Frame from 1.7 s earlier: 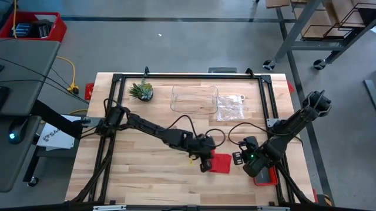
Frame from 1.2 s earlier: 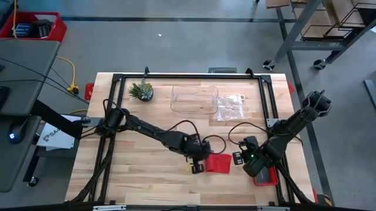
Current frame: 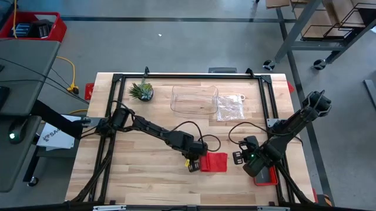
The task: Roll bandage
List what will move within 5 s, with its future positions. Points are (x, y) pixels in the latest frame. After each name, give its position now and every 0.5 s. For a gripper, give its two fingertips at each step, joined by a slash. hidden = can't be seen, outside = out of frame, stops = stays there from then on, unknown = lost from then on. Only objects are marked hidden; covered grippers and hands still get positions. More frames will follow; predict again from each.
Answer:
red bandage: (213, 162) (221, 161) (229, 159) (232, 159) stops
clear plastic zip bag: (230, 108) (230, 108) (230, 108) (230, 108) (230, 108) (230, 108) (230, 108) (232, 107) (228, 101) (208, 96) (195, 98)
robot's left gripper: (196, 159)/(196, 159) (226, 159)/(226, 159) (213, 148)/(213, 148) (191, 111)/(191, 111) (169, 104)/(172, 106) (179, 91)/(183, 95) (178, 95)/(182, 97) (178, 91)/(182, 93) (183, 71)/(186, 74) (185, 68)/(187, 73) (187, 80)/(189, 86)
robot's right gripper: (243, 156)/(243, 156) (242, 156)/(242, 156) (242, 157)/(242, 157) (238, 145)/(238, 145) (237, 114)/(243, 113) (236, 99)/(243, 100) (236, 107)/(241, 107) (234, 105)/(235, 105) (234, 94)/(234, 94) (207, 98)/(207, 98) (198, 102)/(198, 102)

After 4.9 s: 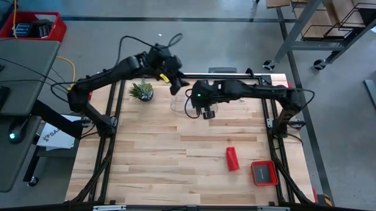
clear plastic zip bag: (195, 98) (193, 97) (191, 96) (192, 96) (193, 95) (192, 94) (187, 90) (187, 88) (183, 91) (187, 94) (191, 94)
robot's left gripper: (186, 77)/(189, 84) (188, 84)/(191, 90) (186, 88)/(189, 94) (186, 86)/(190, 90) (180, 87)/(185, 91) (182, 86)/(182, 86) (176, 76)/(176, 76) (175, 82)/(175, 82) (171, 93)/(171, 93) (174, 96)/(174, 96) (177, 96)/(177, 96)
robot's right gripper: (198, 102)/(198, 102) (197, 96)/(197, 96) (197, 92)/(197, 92) (196, 88)/(196, 88) (197, 86)/(197, 86) (194, 80)/(194, 80) (193, 86)/(193, 86) (196, 82)/(200, 78) (223, 102)/(227, 98) (229, 155)/(234, 155) (233, 157)/(239, 154)

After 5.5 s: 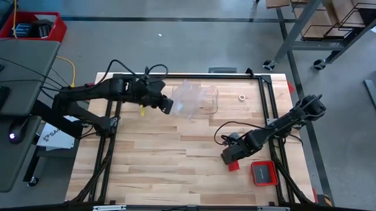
red bandage: (233, 159) (233, 159) (231, 155) (226, 132) (220, 102) (219, 102) (219, 102) (221, 101) (223, 98) (222, 94) (224, 87)
clear plastic zip bag: (186, 99) (185, 103) (184, 115) (197, 128) (213, 128) (218, 124) (221, 120) (216, 119) (215, 109) (215, 107) (215, 98)
robot's left gripper: (172, 103)/(172, 103) (170, 106)/(170, 106) (167, 120)/(167, 120) (184, 128)/(184, 128) (206, 127)/(206, 127) (210, 118)/(210, 118) (214, 118)/(214, 118) (214, 114)/(214, 114) (219, 107)/(219, 107) (219, 100)/(219, 100) (223, 92)/(223, 92)
robot's right gripper: (231, 157)/(237, 154) (227, 157)/(234, 154) (227, 158)/(233, 157) (221, 125)/(222, 125) (216, 97)/(217, 97) (215, 101)/(216, 101) (214, 99)/(215, 98) (217, 99)/(218, 99) (219, 95)/(220, 94) (216, 94)/(220, 91) (219, 86)/(223, 82)

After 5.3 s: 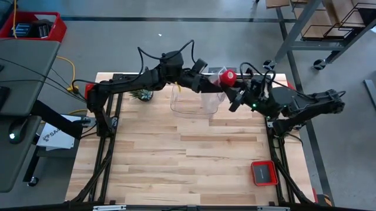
red bandage: (226, 83) (227, 83) (226, 86) (223, 91) (214, 103) (212, 113) (214, 121) (218, 128) (217, 127) (217, 126) (214, 126)
clear plastic zip bag: (214, 91) (219, 89) (214, 91) (211, 96) (203, 102) (202, 114) (205, 124) (213, 131) stops
robot's left gripper: (223, 91)/(223, 91) (219, 88)/(219, 88) (219, 88)/(219, 88) (219, 91)/(219, 91) (214, 101)/(214, 101) (209, 115)/(209, 115) (217, 124)/(217, 124) (221, 128)/(221, 128) (217, 127)/(217, 127) stops
robot's right gripper: (221, 83)/(226, 79) (227, 81)/(230, 78) (227, 84)/(230, 81) (224, 95)/(227, 90) (217, 110)/(220, 103) (209, 119)/(213, 112) (211, 127)/(214, 119) (219, 131)/(223, 124) (220, 123)/(224, 117) (220, 123)/(224, 118) (220, 119)/(224, 115)

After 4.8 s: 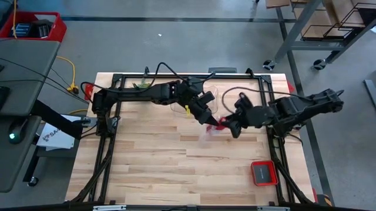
red bandage: (216, 125) (211, 128) (194, 134) (191, 129) (193, 127) (192, 127) (191, 125) (191, 125) (204, 126) (215, 126) (212, 126)
clear plastic zip bag: (212, 130) (209, 131) (190, 136) (187, 130) (189, 126) (187, 127) (187, 125) (187, 124) (199, 125) (208, 124) (205, 123)
robot's left gripper: (218, 125)/(218, 125) (211, 129)/(211, 129) (187, 134)/(187, 134) (184, 119)/(184, 119) (185, 118)/(185, 118) (183, 118)/(183, 118) (185, 117)/(185, 117) (186, 116)/(186, 116) (190, 121)/(190, 121) (178, 117)/(179, 121) (177, 137)/(179, 141)
robot's right gripper: (221, 123)/(224, 118) (223, 118)/(226, 113) (217, 125)/(218, 117) (209, 116)/(209, 106) (215, 120)/(212, 109) (214, 121)/(212, 111) (208, 122)/(206, 111) (208, 118)/(207, 117) (216, 116)/(216, 116) (222, 116)/(222, 116) (221, 118)/(221, 118)

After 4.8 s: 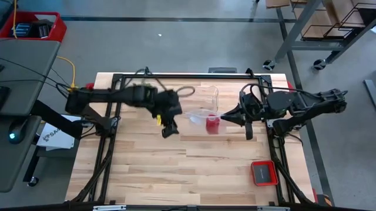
red bandage: (213, 124) (210, 128) (206, 123) (205, 123) (205, 123) (204, 125) (203, 126) (196, 128) (194, 115) (200, 98) (206, 80)
clear plastic zip bag: (205, 121) (206, 125) (199, 120) (197, 119) (197, 120) (197, 121) (197, 123) (196, 125) (193, 113) (199, 95) (205, 78)
robot's left gripper: (177, 127)/(178, 132) (184, 125)/(185, 128) (179, 105)/(180, 111) (179, 106)/(178, 114) (182, 105)/(181, 113) (183, 106)/(182, 112) (183, 110)/(183, 110) (180, 115)/(180, 115) (184, 103)/(184, 103) (196, 73)/(196, 73) (204, 64)/(204, 64)
robot's right gripper: (221, 117)/(221, 117) (218, 121)/(218, 121) (214, 116)/(214, 116) (214, 114)/(214, 114) (214, 114)/(214, 114) (214, 115)/(214, 115) (214, 119)/(214, 119) (215, 121)/(215, 121) (221, 119)/(222, 116) (207, 104)/(211, 99) (207, 96)/(213, 91)

